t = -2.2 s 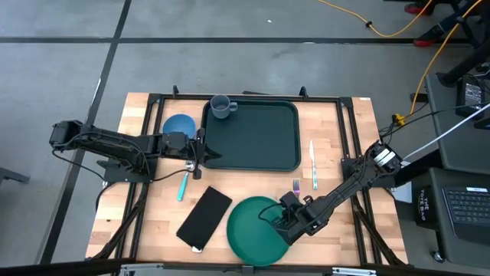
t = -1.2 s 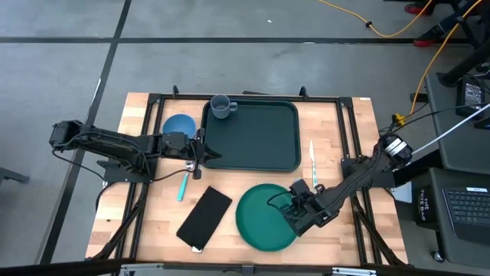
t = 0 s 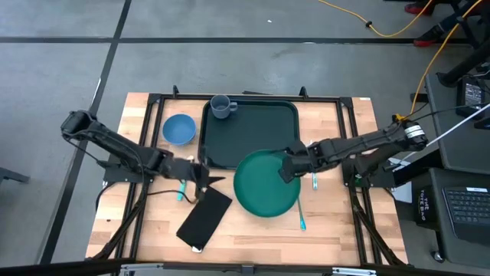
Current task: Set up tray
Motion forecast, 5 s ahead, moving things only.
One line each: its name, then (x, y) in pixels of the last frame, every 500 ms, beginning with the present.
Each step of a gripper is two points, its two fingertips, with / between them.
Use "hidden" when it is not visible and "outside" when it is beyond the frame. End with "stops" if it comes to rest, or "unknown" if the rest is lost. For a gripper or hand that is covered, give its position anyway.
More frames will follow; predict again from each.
green plate: (267, 183) (264, 181) (261, 182) (260, 183) (260, 184) (257, 183) (255, 181) (251, 176) (242, 158) (236, 149) (233, 145)
robot's left gripper: (227, 169)/(226, 178) (233, 191)/(230, 199) (239, 199)/(235, 205) (238, 195)/(235, 201) (237, 199)/(235, 202) (236, 200)/(236, 200) (234, 199)/(234, 199) (230, 195)/(230, 195) (225, 178)/(225, 178) (219, 169)/(219, 169) (219, 166)/(219, 167)
robot's right gripper: (292, 163)/(292, 163) (287, 159)/(288, 159) (284, 159)/(284, 159) (281, 160)/(281, 160) (281, 160)/(282, 160) (281, 160)/(282, 159) (277, 154)/(279, 153) (277, 149)/(279, 147) (279, 142)/(279, 142) (270, 147)/(270, 147) (266, 150)/(266, 150)

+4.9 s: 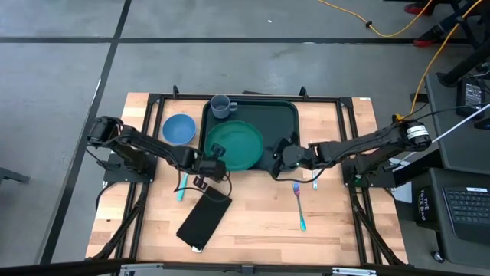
robot's left gripper: (220, 166)/(220, 167) (216, 165)/(216, 165) (215, 168)/(214, 168) (215, 167)/(214, 169) (213, 163)/(212, 166) (214, 162)/(213, 166) (203, 149)/(204, 154) (193, 144)/(194, 149) (187, 136)/(190, 141) (182, 139)/(184, 144) (185, 141)/(187, 145)
robot's right gripper: (266, 149)/(266, 149) (266, 151)/(266, 151) (266, 151)/(266, 151) (265, 158)/(265, 157) stops

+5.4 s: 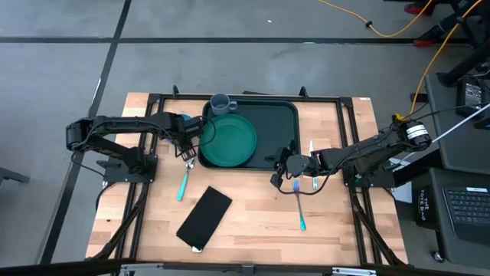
blue bowl: (179, 129) (179, 129) (179, 129) (179, 129) (179, 126) (180, 120) (185, 121) (198, 130) (215, 137) (226, 138) (228, 134)
robot's left gripper: (186, 140)/(188, 144) (185, 139)/(188, 144) (187, 141)/(188, 145) (186, 140)/(188, 144) (184, 142)/(184, 142) (185, 137)/(185, 137) (189, 137)/(189, 137) (199, 148)/(199, 148) (210, 157)/(210, 157) (223, 155)/(223, 156) (226, 149)/(226, 149)

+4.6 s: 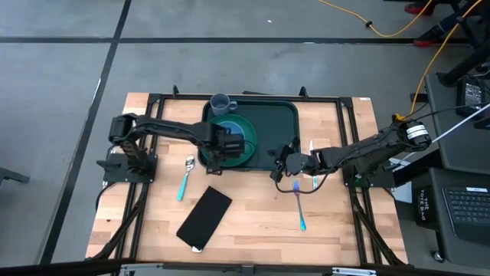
robot's left gripper: (224, 154)/(224, 154) (226, 149)/(226, 149) (226, 149)/(226, 149) (226, 148)/(225, 150) (228, 144)/(227, 148) (227, 140)/(226, 142) (217, 155)/(217, 155) (208, 162)/(208, 162) (207, 168)/(207, 168) (206, 178)/(206, 178) (194, 206)/(194, 206)

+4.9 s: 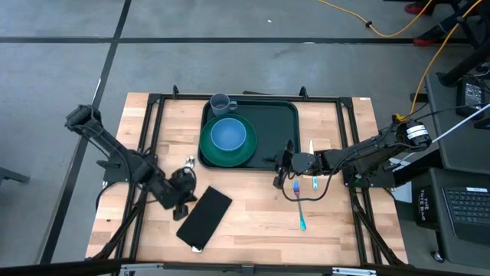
black folded napkin: (204, 219) (204, 219) (204, 219) (204, 219) (204, 219) (204, 219) (205, 219) (205, 220) (204, 220) (210, 213) (215, 202)
robot's left gripper: (197, 200)/(197, 200) (180, 219)/(180, 219) (170, 221)/(171, 222) (174, 225)/(179, 229) (175, 229)/(183, 233) (178, 232)/(185, 236) (177, 236)/(185, 240) (176, 238)/(184, 242) (179, 238)/(182, 240) (188, 233)/(189, 233) (202, 223)/(202, 224)

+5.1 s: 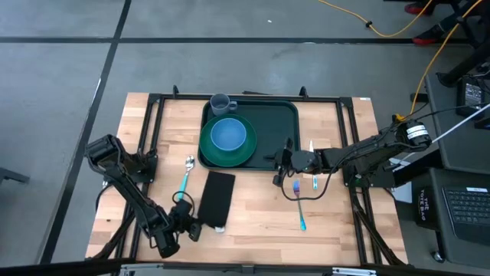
black folded napkin: (217, 200) (220, 195) (228, 192) (243, 187) (251, 183) (255, 180) (254, 178) (256, 181) stops
robot's left gripper: (203, 222)/(203, 223) (213, 215)/(214, 215) (228, 208)/(228, 208) (242, 198)/(242, 198) (250, 187)/(250, 187) (254, 182)/(254, 182) (254, 180)/(255, 180) (255, 182)/(255, 182) stops
robot's right gripper: (263, 159)/(263, 158) (259, 176)/(260, 175) (262, 194)/(262, 192) (261, 203)/(259, 195) (259, 204)/(256, 192) (259, 195)/(258, 184) (263, 187)/(262, 176) (264, 182)/(264, 172) (266, 182)/(265, 171) (266, 182)/(264, 176) (265, 184)/(265, 183)

